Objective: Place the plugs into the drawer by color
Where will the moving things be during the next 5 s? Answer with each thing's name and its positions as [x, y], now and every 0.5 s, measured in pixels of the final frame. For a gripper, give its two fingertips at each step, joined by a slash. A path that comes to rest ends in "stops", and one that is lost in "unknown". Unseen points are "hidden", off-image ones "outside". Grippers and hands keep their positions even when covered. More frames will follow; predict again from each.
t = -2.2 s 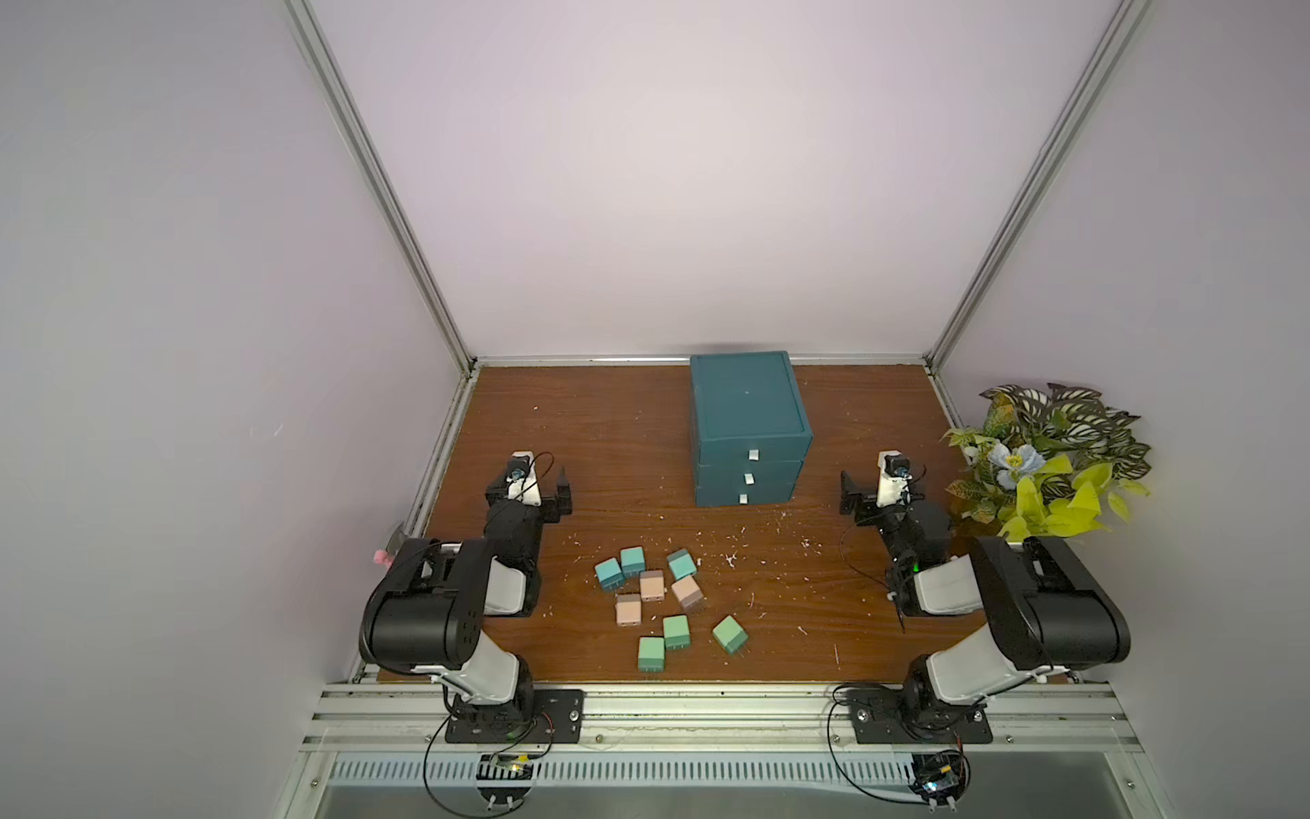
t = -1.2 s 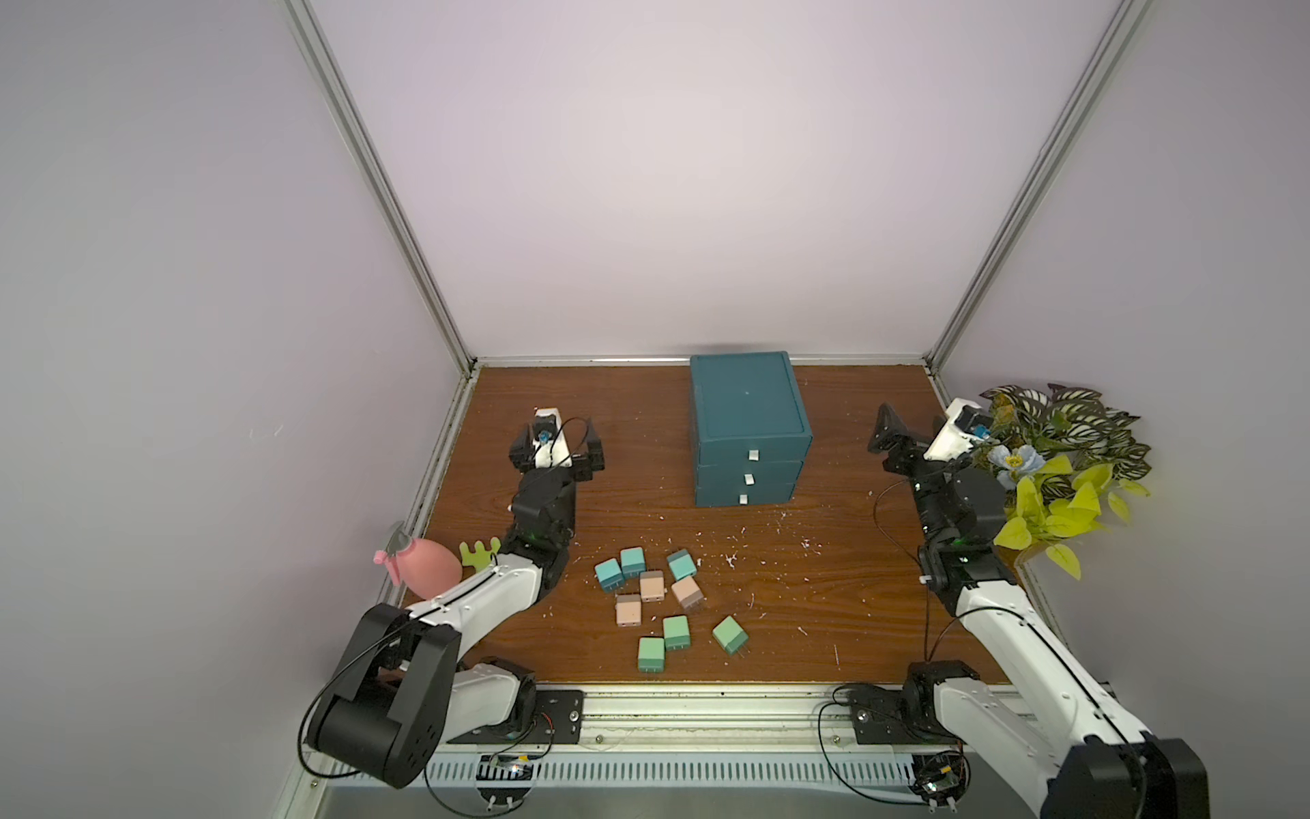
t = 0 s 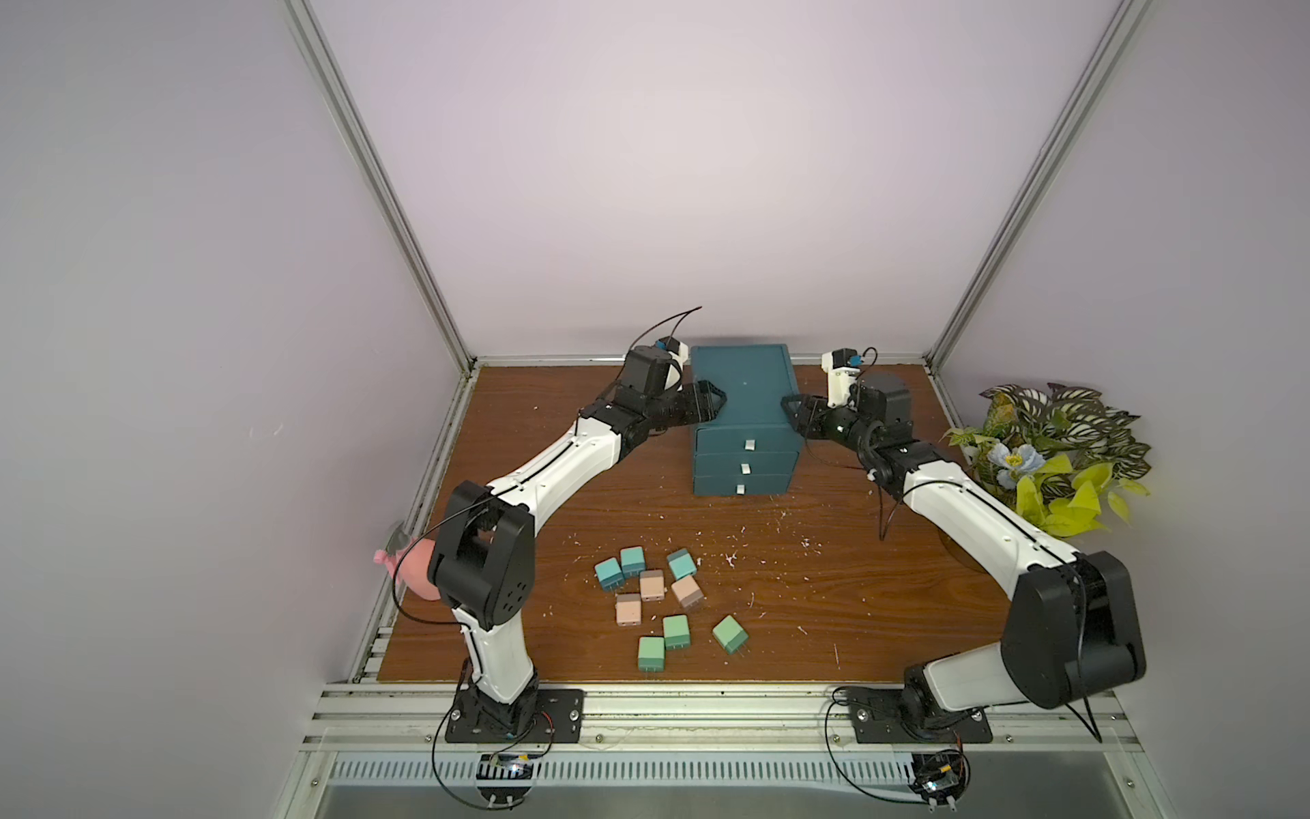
teal drawer cabinet: [745, 420] [738, 398] [734, 388] stops
teal top drawer: [747, 412] [743, 390] stops
teal middle drawer: [743, 438] [739, 417] [735, 408] stops
right gripper: [790, 420]/[786, 399] [787, 402]/[785, 381] [789, 411]/[789, 387] [782, 414]/[785, 393] [761, 410]/[766, 396] [747, 409]/[753, 401] [754, 418]/[763, 408] [762, 427]/[774, 415] [762, 426]/[774, 415] [749, 409]/[757, 402] [747, 408]/[754, 402]

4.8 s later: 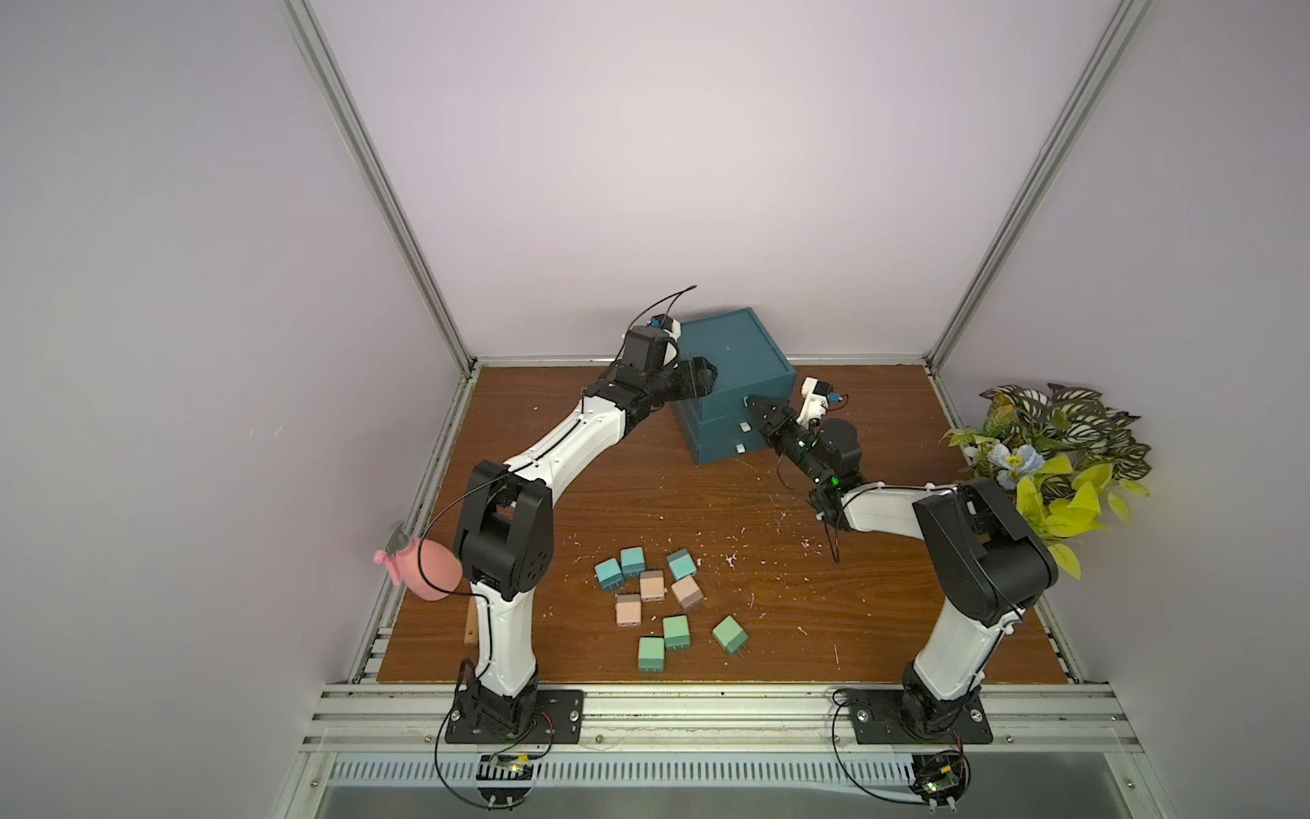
teal top drawer: [737, 377] [741, 387] [753, 409] stops
left gripper: [704, 362]/[708, 385] [706, 361]/[711, 383] [706, 358]/[712, 383] [706, 358]/[712, 383] [704, 360]/[709, 385] [690, 369]/[693, 397] [667, 407]/[667, 438] [661, 412]/[661, 444] [661, 412]/[661, 444] [661, 412]/[661, 444] [669, 389]/[669, 422]
right gripper: [745, 403]/[751, 397] [751, 415]/[757, 409] [766, 440]/[772, 434] [770, 450]/[779, 446] [762, 469]/[777, 458] [743, 518]/[752, 496] [692, 561]/[694, 536] [673, 577]/[680, 553] [671, 575]/[682, 553] [669, 567]/[680, 547] [704, 444]/[708, 422]

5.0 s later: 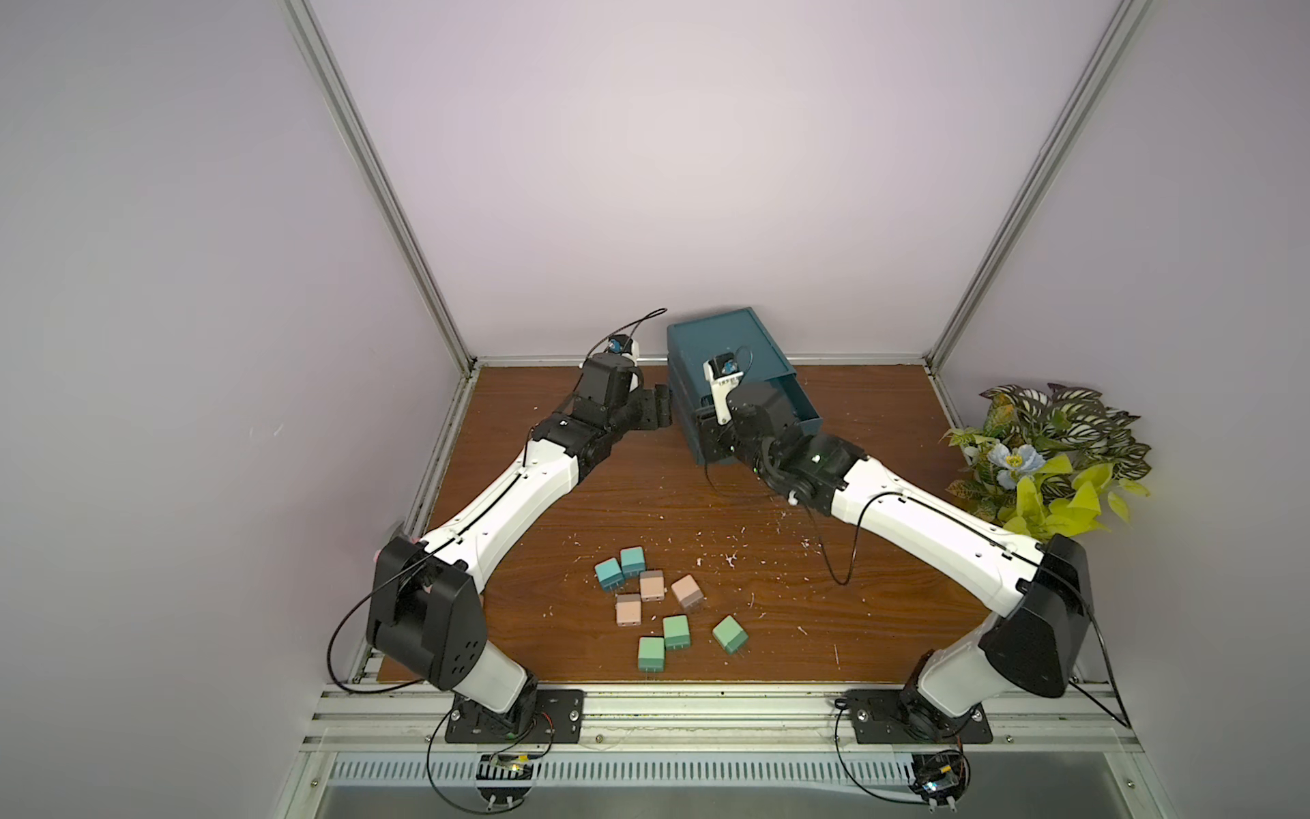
left gripper: [669, 389]/[669, 422] [673, 387]/[673, 420] [673, 394]/[673, 426] [673, 395]/[673, 428] [671, 395]/[671, 428] [670, 396]/[670, 429] [648, 404]/[649, 438] [619, 411]/[622, 446] stops
right gripper: [704, 444]/[708, 422] [725, 418]/[725, 393] [723, 424]/[723, 400] [728, 436]/[728, 412] [725, 438]/[723, 414] [722, 444]/[715, 414] [703, 505]/[692, 475] [667, 577]/[655, 549] [647, 580]/[636, 555] [647, 572]/[641, 547] [650, 561]/[641, 534]

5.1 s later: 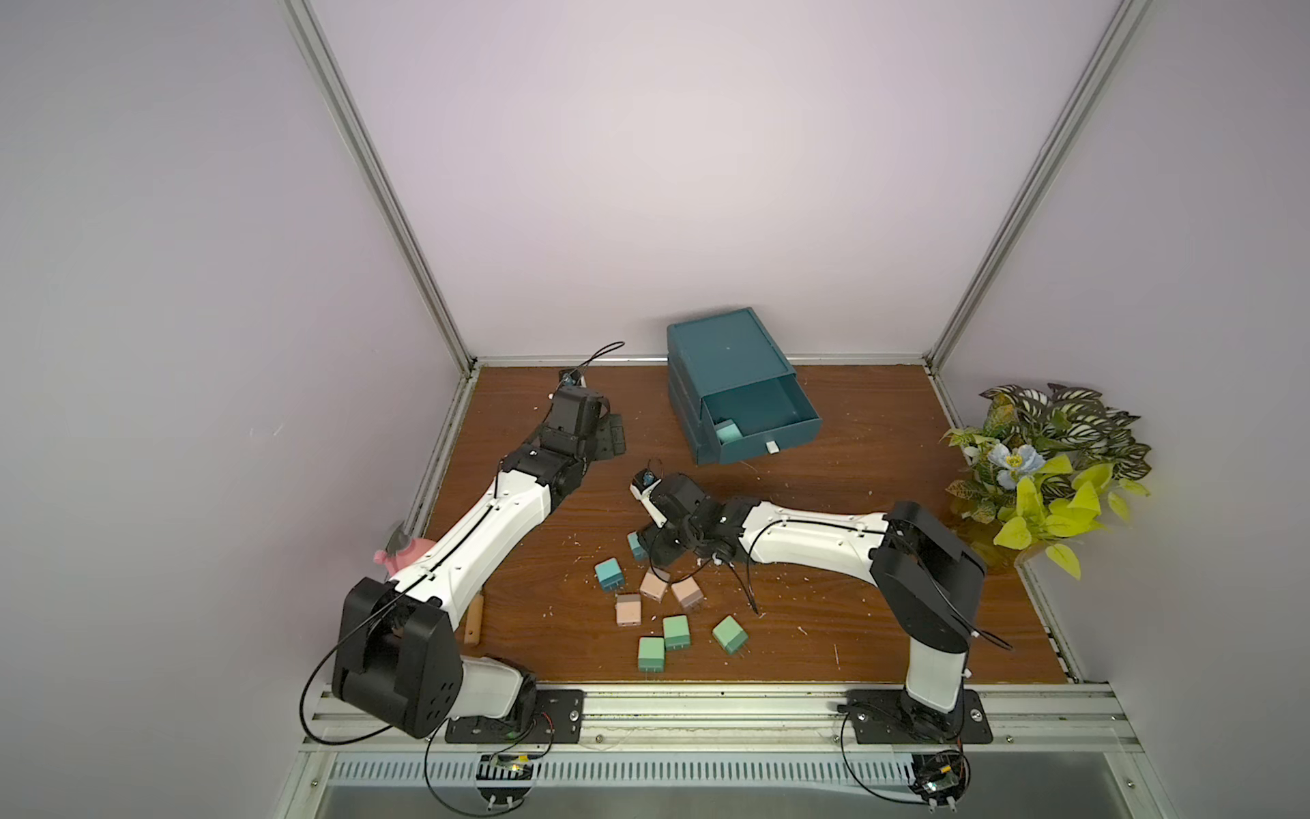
blue plug: [641, 545] hidden hidden hidden hidden hidden hidden hidden hidden [753, 414] [753, 414]
left gripper: [620, 418]/[624, 452] [618, 420]/[622, 455] [618, 420]/[622, 455] [626, 393]/[634, 428] [651, 350]/[660, 386] [673, 316]/[683, 353] [681, 301]/[689, 339] [675, 316]/[682, 354] [657, 373]/[662, 409] [619, 399]/[626, 433] [596, 398]/[606, 431]
right gripper: [649, 559]/[639, 532] [632, 557]/[628, 530] [637, 557]/[635, 534] [689, 474]/[685, 450] [737, 423]/[734, 398] [748, 425]/[746, 400] [745, 426]/[745, 401] [744, 426]/[743, 397] [732, 439]/[725, 409] [661, 535]/[646, 509] [625, 608]/[609, 583]

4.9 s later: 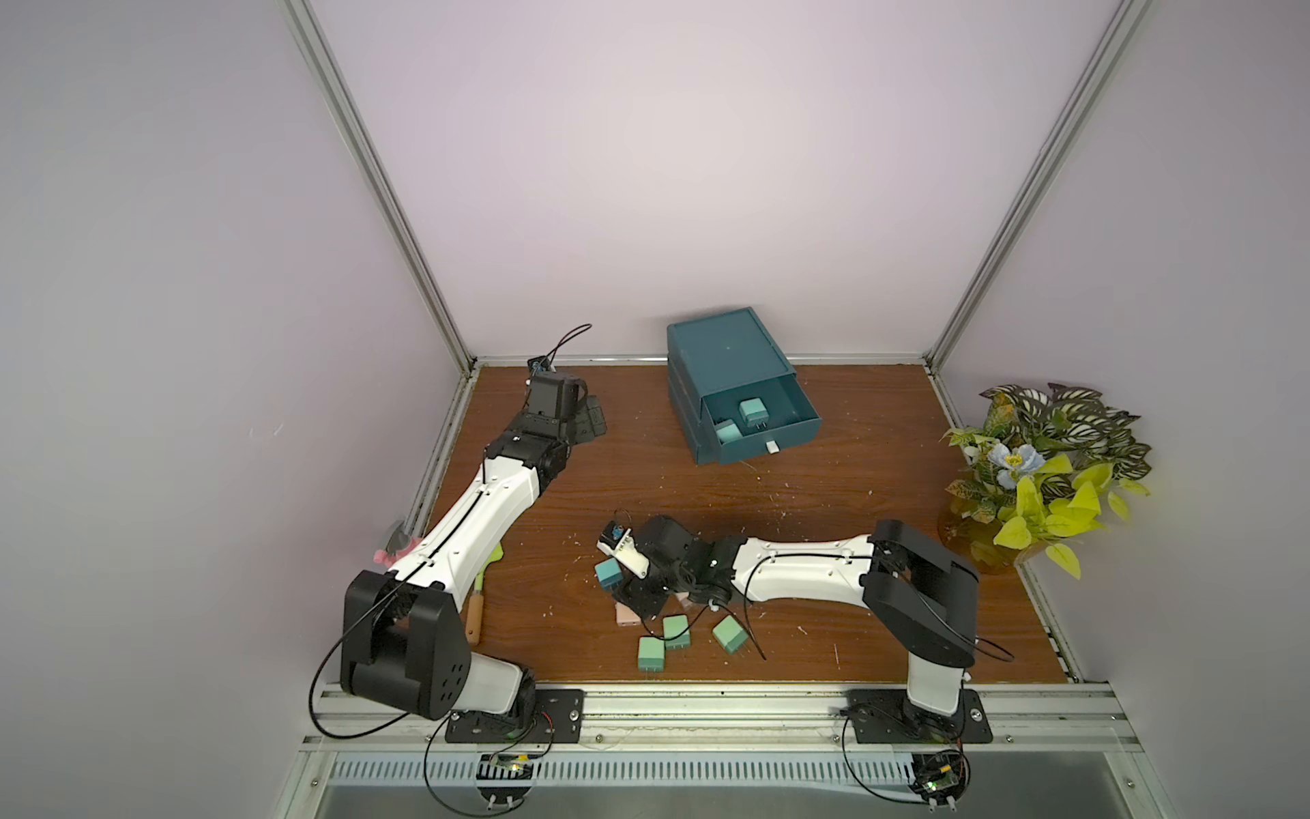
blue plug: [608, 573] [608, 573] hidden hidden hidden hidden hidden [782, 414] stops
left gripper: [596, 397]/[606, 430] [596, 403]/[606, 436] [597, 403]/[607, 435] [623, 387]/[632, 418] [666, 359]/[672, 390] [708, 332]/[712, 362] [709, 338]/[712, 368] stops
right gripper: [628, 610]/[612, 586] [610, 598]/[598, 573] [609, 592]/[599, 569] [648, 551]/[641, 528] [715, 486]/[711, 463] [782, 422]/[780, 397] [785, 422]/[782, 394] [788, 422]/[784, 391] [782, 502]/[772, 469] [766, 489]/[759, 461] [756, 476]/[750, 448]

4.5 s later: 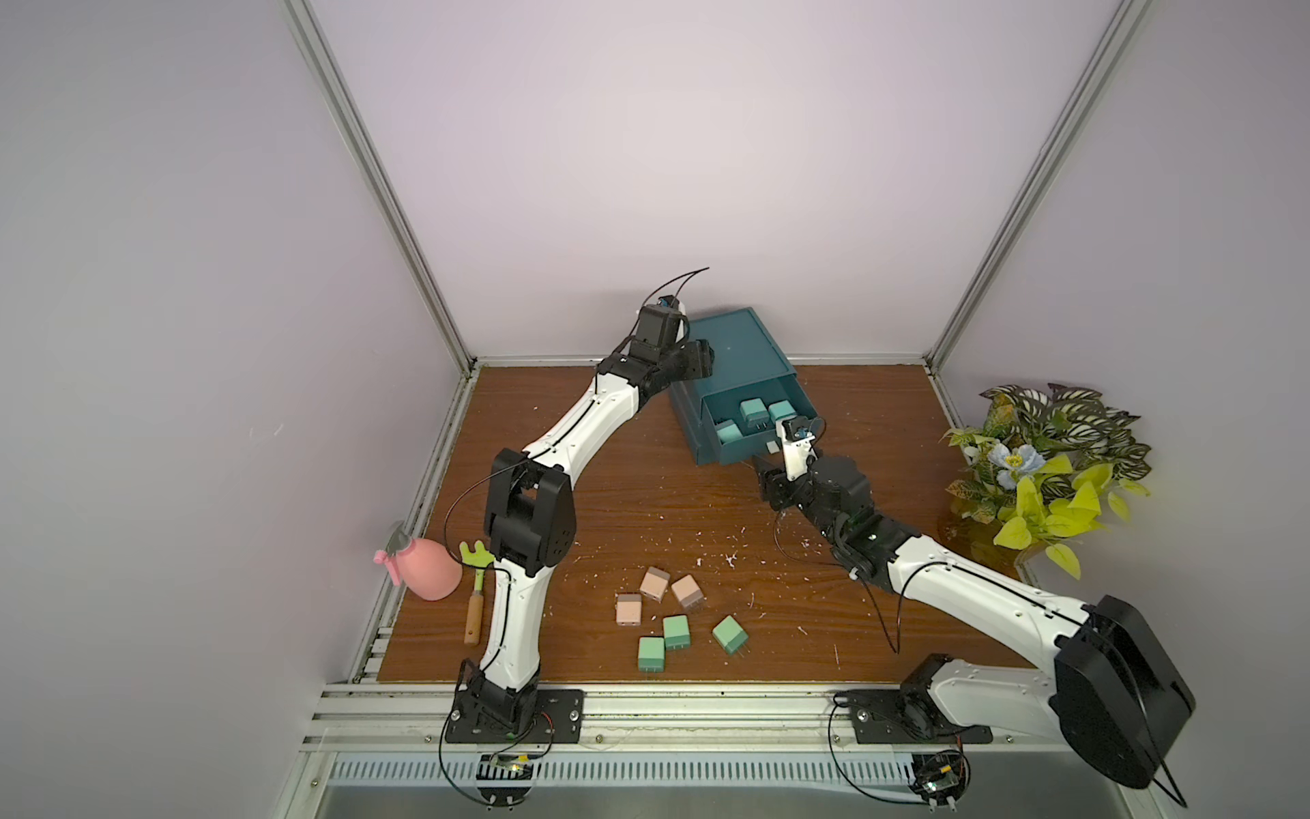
teal top drawer: [757, 416] [754, 408] [750, 401] [745, 392] [740, 382] stops
right gripper: [766, 489]/[759, 461] [756, 476]/[750, 448] [747, 463]/[741, 435] [740, 451]/[734, 423] [733, 439]/[728, 412] [731, 432]/[729, 407] [737, 431]/[740, 413] [743, 430]/[751, 418] [743, 429]/[752, 421] [743, 432]/[749, 426] [753, 455]/[759, 449]

